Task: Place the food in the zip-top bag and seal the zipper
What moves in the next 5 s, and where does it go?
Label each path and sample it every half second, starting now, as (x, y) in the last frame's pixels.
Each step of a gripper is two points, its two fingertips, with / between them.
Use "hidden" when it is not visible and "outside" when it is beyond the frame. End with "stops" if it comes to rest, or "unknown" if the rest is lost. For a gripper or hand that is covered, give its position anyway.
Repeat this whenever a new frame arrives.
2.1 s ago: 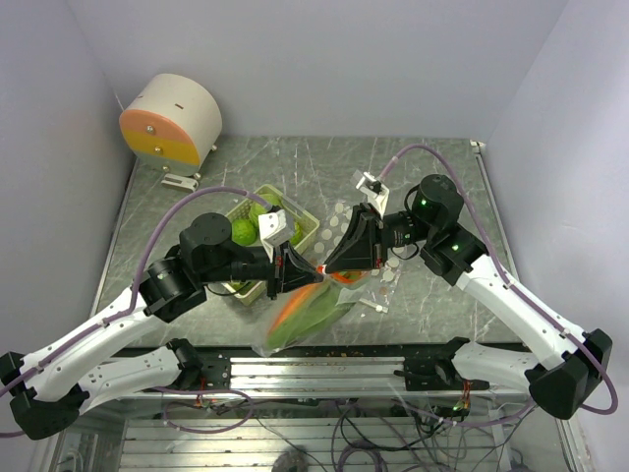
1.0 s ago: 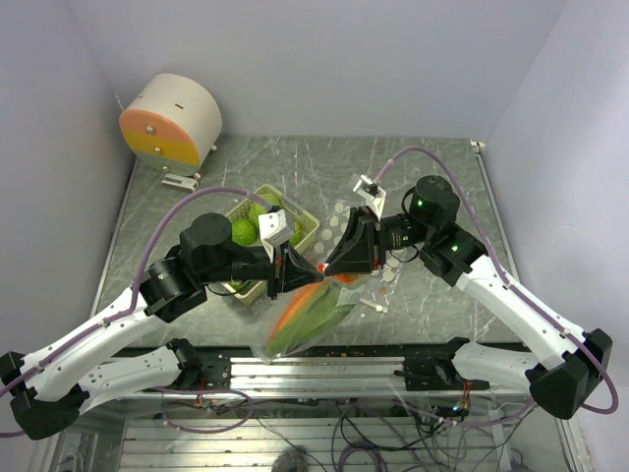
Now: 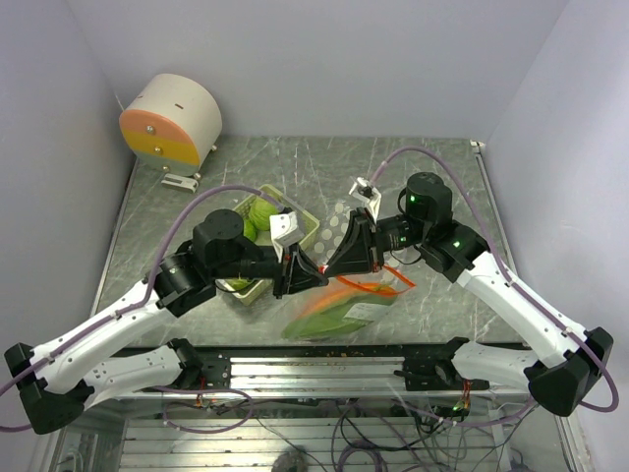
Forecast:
orange-zipper bag of vegetables: (342, 304) (333, 302) (310, 292) (270, 277) (258, 273) (238, 264) (201, 249) (165, 255) (152, 277) (134, 291) (124, 300)
robot's left gripper: (327, 280)/(328, 282) (322, 274)/(322, 274) (292, 254)/(292, 254) (237, 231)/(237, 231) (224, 230)/(224, 230) (217, 228)/(217, 228) (165, 199)/(165, 199) (143, 201)/(143, 201) (135, 225)/(171, 204) (196, 202)/(232, 201) (211, 213)/(243, 217)
robot's right gripper: (324, 272)/(324, 271) (325, 271)/(325, 269) (329, 268)/(329, 267) (334, 268)/(334, 266) (335, 265)/(335, 263) (331, 260)/(339, 238) (328, 231)/(349, 212) (320, 237)/(345, 225) (336, 249)/(368, 243) (347, 283)/(380, 279) (347, 294)/(371, 289)

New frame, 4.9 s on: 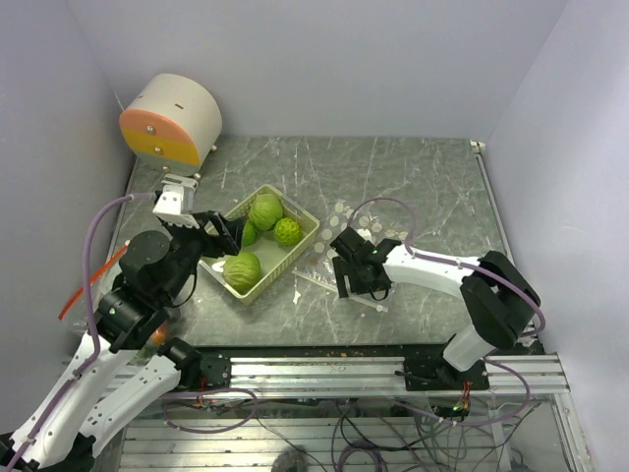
clear zip bag with white dots: (354, 258) (393, 281) (415, 293) (415, 293) (415, 293) (401, 267) (362, 240) (347, 236) (348, 235) (346, 236) (344, 239)
robot's left gripper: (211, 213)/(244, 217) (212, 218)/(243, 221) (217, 223)/(246, 225) (227, 228)/(255, 232) (230, 230)/(258, 235) (249, 234)/(271, 239) (293, 244)/(304, 245) (311, 245)/(319, 244) (320, 241)/(326, 241) (319, 242)/(325, 241) (322, 237)/(328, 237)
robot's right gripper: (346, 294)/(373, 289) (356, 287)/(357, 287) (350, 271)/(368, 269) (367, 278)/(391, 280) (372, 277)/(374, 277) (363, 261)/(365, 261) (342, 249)/(343, 249) (333, 250)/(334, 249) stops

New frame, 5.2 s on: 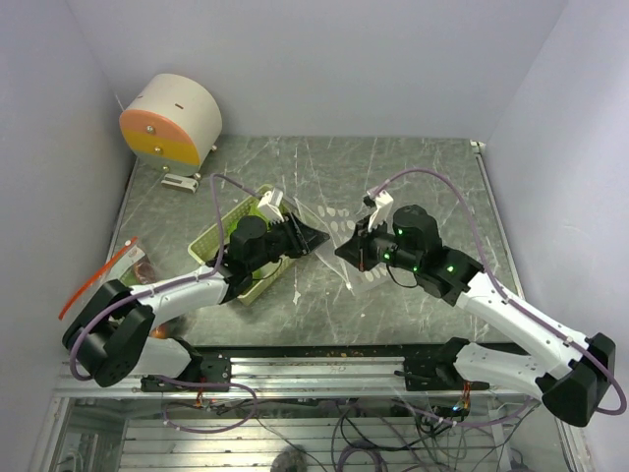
clear zip bag with white dots: (343, 241) (338, 231) (327, 233) (321, 246) (317, 239) (317, 231) (315, 232) (295, 230) (248, 236) (229, 239) (186, 241)
robot's left gripper: (322, 237)/(328, 237) (322, 226)/(322, 226) (311, 232)/(311, 232) (312, 233)/(312, 233) (309, 219)/(309, 219) (291, 230)/(291, 230) (285, 238)/(285, 238) (255, 216)/(255, 216) (213, 228)/(213, 228) (196, 221)/(196, 221) (167, 212)/(167, 212)
robot's right gripper: (336, 251)/(337, 250) (376, 231)/(378, 231) (354, 217)/(365, 214) (317, 224)/(335, 217) (344, 225)/(357, 223) (342, 218)/(353, 216) (355, 208)/(356, 208) (323, 209)/(324, 209) (258, 233)/(280, 212) (281, 191)/(309, 176) (268, 222)/(296, 212)

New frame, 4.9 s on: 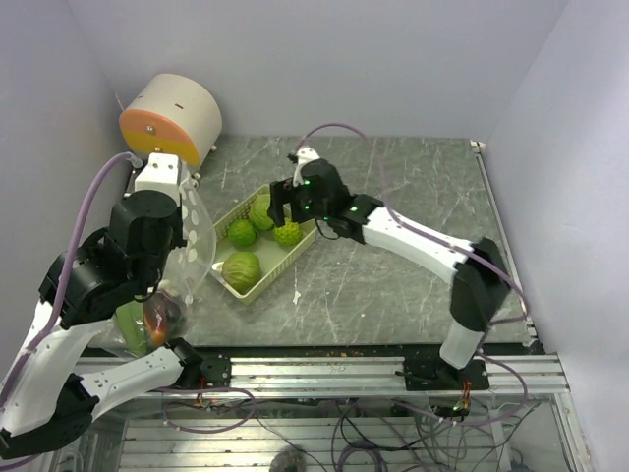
clear zip bag with white dots: (187, 241) (182, 239) (184, 242) (213, 256) (241, 258) (247, 256) (248, 258) (254, 257) (261, 255) (248, 253) (226, 250)
pale green plastic basket: (257, 243) (257, 243) (281, 244) (312, 244) stops
bumpy light green fruit: (287, 231) (287, 234) hidden (345, 241) (308, 235) (274, 253) (268, 252) (271, 257) (271, 264) (249, 266) (226, 262)
green cabbage: (242, 271) (242, 271) (262, 265) (289, 265) stops
round darker green fruit: (242, 232) (242, 232) (275, 230) (305, 231) hidden (308, 231) (308, 231) hidden hidden (308, 231) hidden
green cabbage: (265, 211) (265, 211) (304, 217) (337, 220) stops
robot's left gripper: (170, 211)/(170, 211) (161, 219)/(161, 219) (164, 226)/(164, 226) (204, 234)/(204, 234) (246, 237)/(246, 237) (251, 233)/(251, 233) (251, 235)/(251, 235) (259, 244)/(259, 244) (261, 246)/(261, 246) (235, 240)/(235, 240) (209, 241)/(209, 241)
robot's right gripper: (269, 213)/(297, 203) (275, 238)/(301, 227) (311, 252)/(333, 243) (334, 250)/(358, 243) (295, 246)/(308, 228) (258, 275)/(264, 256) (253, 269)/(265, 252) (256, 242)/(277, 230) (257, 245)/(287, 228) (287, 232)/(316, 211) (283, 249)/(315, 237)

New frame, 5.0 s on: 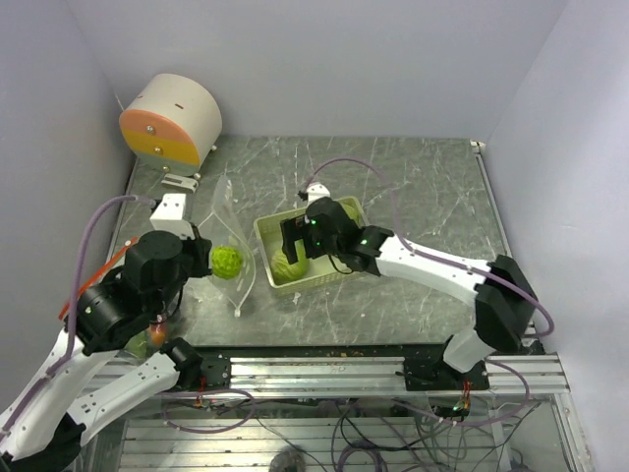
clear zip bag with white dots: (226, 250) (228, 254) (231, 258) (245, 263) (248, 260) (259, 264) (251, 272) stops
bumpy light green fruit: (226, 262) (227, 268) (231, 271) (241, 276) (233, 277) (247, 285) (229, 293) (226, 294) stops
green cabbage: (289, 264) (288, 266) (294, 241) (275, 271) (267, 258) (260, 246) (247, 270) (249, 276) stops
robot's left gripper: (210, 241)/(210, 241) (211, 246)/(211, 246) (217, 247)/(217, 247) (241, 246)/(241, 246) (240, 245)/(240, 245) (250, 251)/(250, 251) (243, 250)/(243, 250) (236, 251)/(236, 251) stops
robot's right gripper: (284, 249)/(316, 237) (278, 264)/(302, 255) (291, 240)/(303, 235) (278, 273)/(281, 258) (266, 265)/(274, 252) (244, 239)/(268, 224) (256, 243)/(287, 221) (294, 214)/(328, 208) (295, 238)/(325, 231) (300, 233)/(313, 230) (303, 230)/(319, 223)

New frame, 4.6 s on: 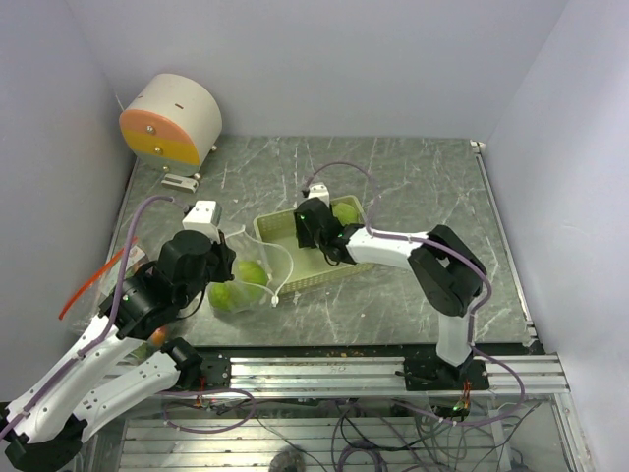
round darker green fruit: hidden (301, 227) (261, 272) (259, 277) (258, 282) (256, 288) (255, 292) (255, 294) (255, 294) (254, 294) (257, 288)
green cabbage: (340, 220) (340, 220) (340, 220) (340, 220) (340, 220) hidden hidden hidden (322, 223) (292, 278) (274, 283)
robot's right gripper: (302, 234)/(317, 230) (300, 233)/(315, 221) (261, 281)/(269, 265) (230, 267)/(254, 242) (256, 254)/(285, 228) (310, 226)/(345, 220) (320, 225)/(353, 221) (336, 221)/(347, 219) (318, 219)/(330, 214) (301, 295)/(301, 281) (273, 292)/(274, 279)

